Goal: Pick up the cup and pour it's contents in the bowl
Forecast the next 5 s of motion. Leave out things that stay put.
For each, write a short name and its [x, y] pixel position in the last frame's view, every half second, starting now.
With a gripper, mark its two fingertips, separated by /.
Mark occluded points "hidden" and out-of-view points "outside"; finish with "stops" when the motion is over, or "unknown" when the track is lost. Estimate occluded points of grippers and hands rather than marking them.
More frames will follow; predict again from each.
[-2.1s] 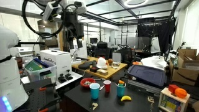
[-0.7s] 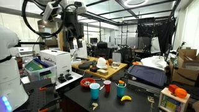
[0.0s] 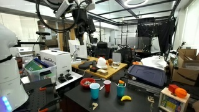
gripper: [93, 42]/[83, 45] [106, 51]/[97, 50] [114, 59]/[106, 57] [117, 66]/[110, 63] [119, 74]/[113, 70] [116, 80]/[112, 76] [114, 83]/[111, 79] [114, 85]/[112, 81] [117, 85]/[115, 80] [117, 88]/[116, 83] [119, 90]/[118, 84]

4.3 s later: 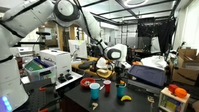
gripper: [118, 87]/[117, 82] [118, 90]/[117, 84] [119, 91]/[119, 85] [119, 91]/[118, 85] [119, 90]/[118, 85] [119, 91]/[118, 85] [119, 90]/[119, 84] [119, 91]/[119, 86] [120, 93]/[121, 87] [121, 93]/[122, 88] [122, 90]/[122, 89]

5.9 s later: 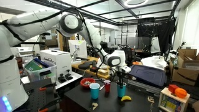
teal plastic cup: [121, 90] [120, 87] [119, 81] [115, 77] [110, 73] [104, 72] [100, 71] [97, 71] [97, 74] [94, 72] [93, 70]
gripper: [122, 88]/[122, 88] [121, 85]/[121, 84] [121, 78]/[120, 78] [116, 72]/[116, 72] [112, 69]/[111, 69] [105, 68]/[105, 68] [100, 67]/[100, 67] [98, 67]/[98, 67] [99, 70]/[99, 70] [95, 68]/[95, 68] [94, 65]/[93, 65]

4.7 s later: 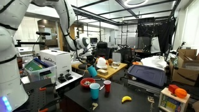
teal plastic cup: [92, 71] [93, 68] [95, 68] [95, 68] [95, 68] [96, 67] [99, 66] [102, 67] [102, 70] [99, 73] [103, 75]
gripper: [94, 67]/[93, 67] [95, 64]/[95, 64] [98, 63]/[98, 63] [98, 63]/[97, 63] [98, 63]/[97, 63] [98, 63]/[97, 63] [101, 61]/[101, 61] [104, 64]/[104, 64] [103, 66]/[103, 66] [100, 68]/[99, 69] [103, 70]/[103, 70]

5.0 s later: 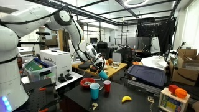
teal plastic cup: [103, 75] [101, 74] [100, 73] [98, 73] [97, 73] [93, 73] [96, 73] [100, 74] [99, 73] [98, 72] [98, 72]
gripper: [103, 70]/[103, 70] [102, 69]/[101, 69] [101, 68]/[101, 68] [99, 68]/[98, 68] [97, 68]/[97, 69] [92, 68]/[91, 69] [95, 68]/[95, 69] [99, 69]/[99, 70] [98, 68]/[98, 69] [97, 68]/[96, 68] [97, 67]/[96, 67]

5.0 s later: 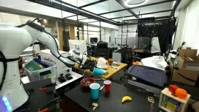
teal plastic cup: [98, 72] [99, 71] [99, 71] [99, 71] [99, 70] [100, 69] [101, 68] stops
gripper: [97, 67]/[96, 67] [97, 66]/[97, 67] [97, 66]/[97, 67] [97, 66]/[97, 67] [98, 67]/[97, 67] [98, 65]/[98, 66] [98, 64]/[98, 64] stops

